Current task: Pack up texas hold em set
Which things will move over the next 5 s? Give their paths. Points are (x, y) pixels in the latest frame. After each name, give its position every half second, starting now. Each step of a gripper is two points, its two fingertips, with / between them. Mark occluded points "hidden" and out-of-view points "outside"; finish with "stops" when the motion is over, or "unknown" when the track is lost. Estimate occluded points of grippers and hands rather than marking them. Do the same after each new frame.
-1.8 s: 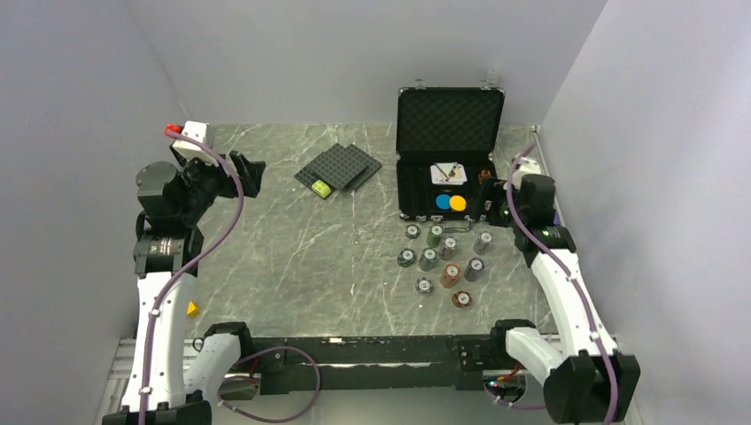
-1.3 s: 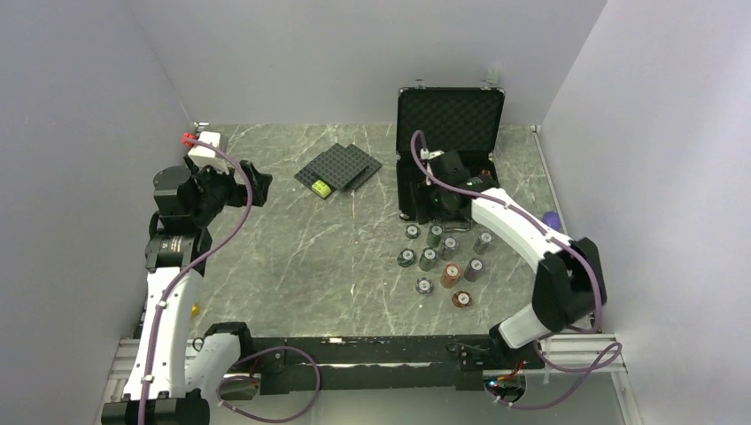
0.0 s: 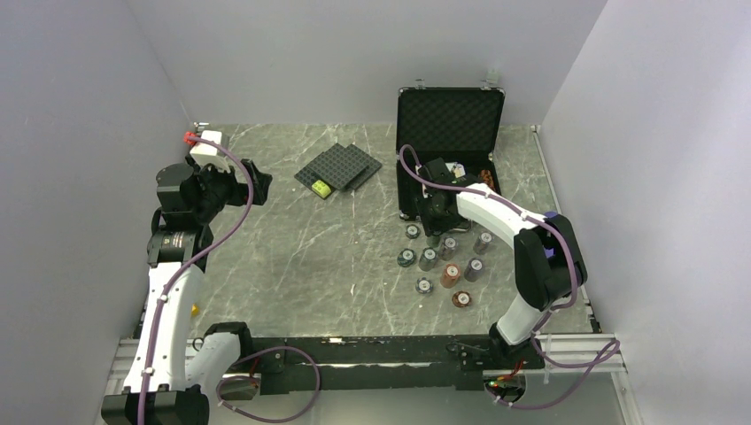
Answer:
green poker chip stack: (434, 236) (424, 202) hidden hidden (410, 201) (410, 198) hidden hidden hidden hidden hidden
robot's right gripper: (429, 234)/(442, 230) (423, 195)/(437, 193) (414, 184)/(427, 183) (405, 186)/(418, 185) (401, 190)/(425, 189) (397, 166)/(423, 164) (395, 214)/(418, 212) (391, 209)/(413, 209) (390, 209)/(411, 210) (394, 199)/(414, 201) (392, 183)/(411, 186)

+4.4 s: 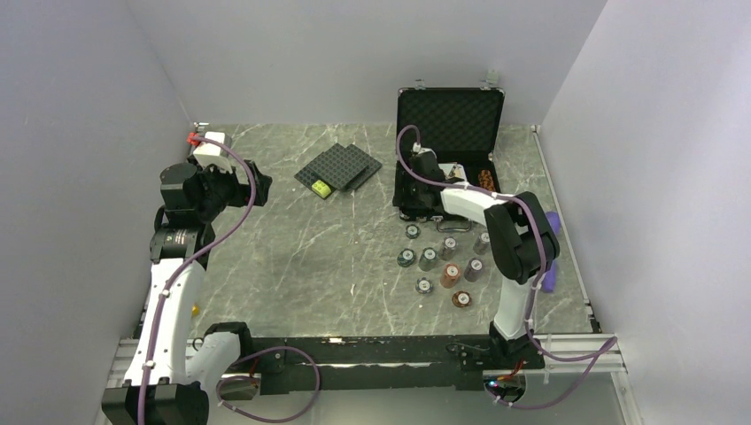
grey-purple poker chip stack: (448, 248) (448, 248) (448, 248) (448, 248) (448, 248) (448, 248) (448, 248) (448, 248) (436, 215) (419, 191) hidden
robot's right gripper: (394, 201)/(414, 203) (392, 184)/(411, 187) (388, 178)/(410, 181) (399, 161)/(427, 161) (432, 214)/(461, 212) (437, 236)/(460, 234) (440, 246)/(458, 244) (444, 248)/(457, 246) (441, 212)/(455, 211) (411, 183)/(425, 184) (404, 182)/(418, 184)

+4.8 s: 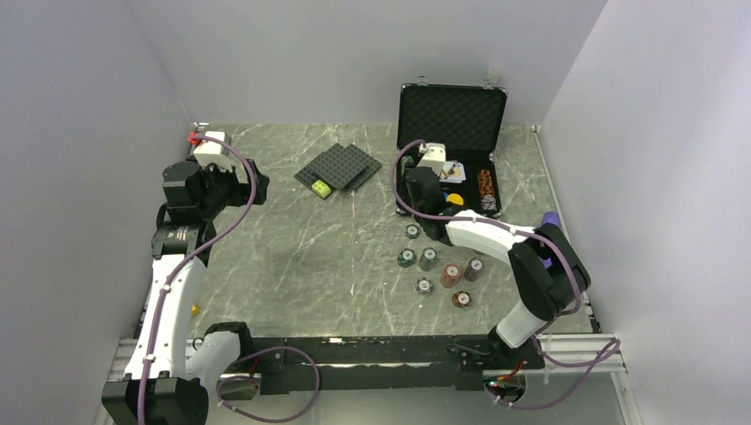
robot's right gripper: (406, 180)/(420, 181) (403, 189)/(416, 191) (403, 195)/(416, 196) (391, 180)/(418, 179) (393, 198)/(417, 198) (396, 199)/(417, 199) (402, 201)/(415, 202) (405, 200)/(418, 200) (403, 193)/(416, 193) (399, 193)/(422, 193) (402, 197)/(429, 194)

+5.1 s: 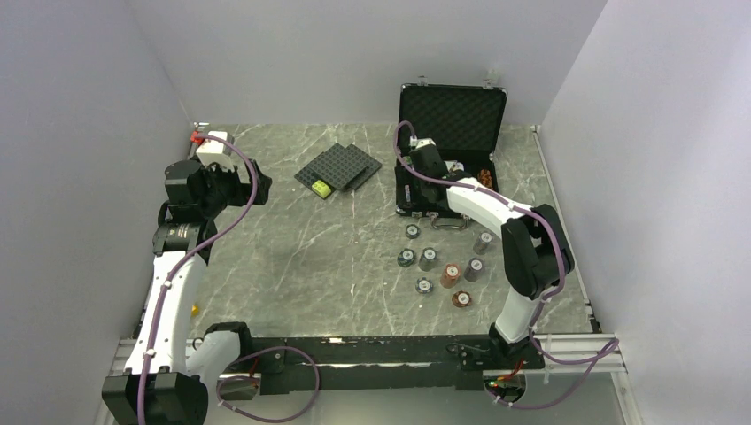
robot's right gripper: (403, 199)/(429, 195) (409, 206)/(434, 202) (410, 205)/(434, 202) (411, 203)/(435, 201) (411, 200)/(435, 198) (405, 190)/(434, 187) (413, 241)/(440, 235) (418, 260)/(443, 257) (421, 257)/(438, 255) (424, 256)/(438, 254) (429, 201)/(443, 200)

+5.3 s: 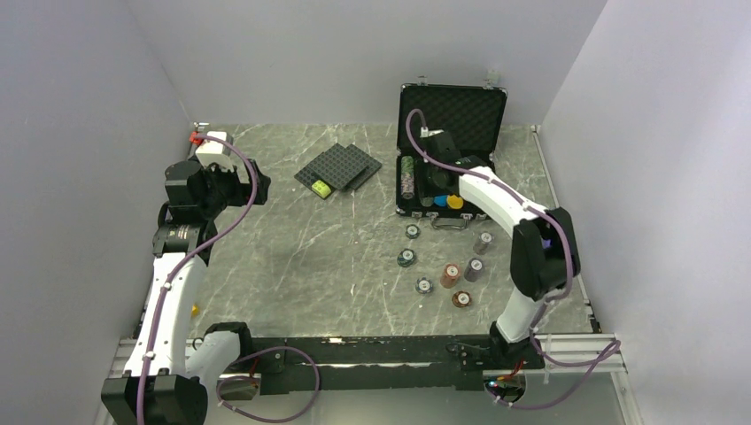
green poker chip stack: (426, 196) (422, 189) (422, 188) (422, 185) (422, 181) hidden hidden hidden (421, 169) stops
robot's right gripper: (422, 193)/(435, 191) (416, 185)/(428, 183) (418, 185)/(430, 183) (414, 181)/(430, 178) (418, 189)/(443, 184) (424, 188)/(447, 185) (424, 184)/(446, 181) (425, 182)/(448, 179) (425, 182)/(448, 179) (428, 170)/(456, 168) (466, 211)/(496, 216)

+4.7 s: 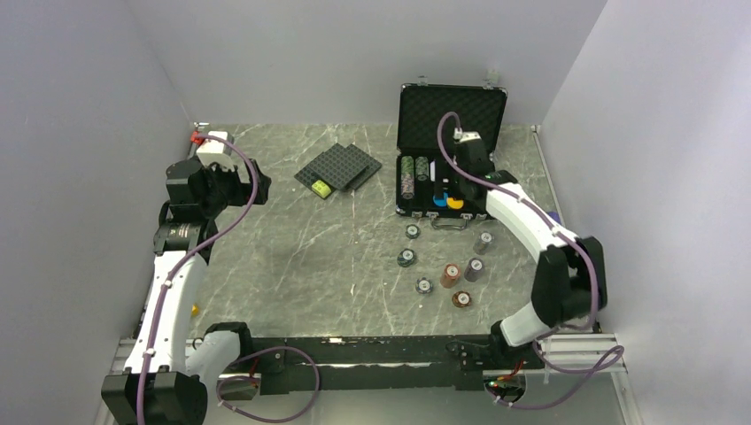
grey-purple poker chip stack: (482, 243) (482, 243) (482, 243) (482, 243) (482, 243) (483, 244) (451, 210) hidden hidden hidden hidden
robot's right gripper: (440, 192)/(470, 191) (476, 224)/(505, 231) (477, 232)/(499, 237) (478, 234)/(496, 239) (479, 236)/(495, 240) (480, 238)/(494, 241) (459, 206)/(473, 208) (423, 173)/(437, 174) (420, 175)/(433, 175) (418, 179)/(431, 179) (416, 191)/(443, 192)

